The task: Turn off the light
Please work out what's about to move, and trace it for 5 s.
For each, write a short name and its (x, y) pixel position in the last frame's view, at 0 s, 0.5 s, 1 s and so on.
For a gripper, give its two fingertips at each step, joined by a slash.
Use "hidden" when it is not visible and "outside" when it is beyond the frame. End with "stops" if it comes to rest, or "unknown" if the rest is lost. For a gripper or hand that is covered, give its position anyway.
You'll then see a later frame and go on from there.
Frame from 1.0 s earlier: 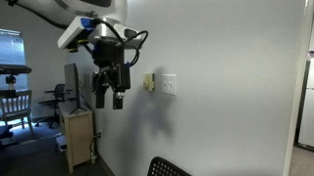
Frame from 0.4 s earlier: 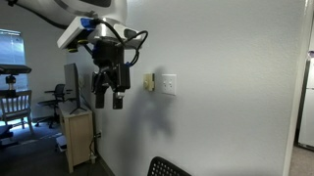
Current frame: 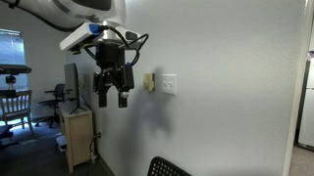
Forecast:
gripper: (123, 107)/(104, 107) (139, 108)/(116, 110) (153, 105)/(131, 110) (157, 101)/(136, 107) (166, 97)/(150, 105) (171, 86)/(160, 96) (172, 81)/(163, 93) (171, 82)/(161, 93) (170, 83)/(161, 93) (170, 85)/(160, 95) (170, 86)/(160, 96)

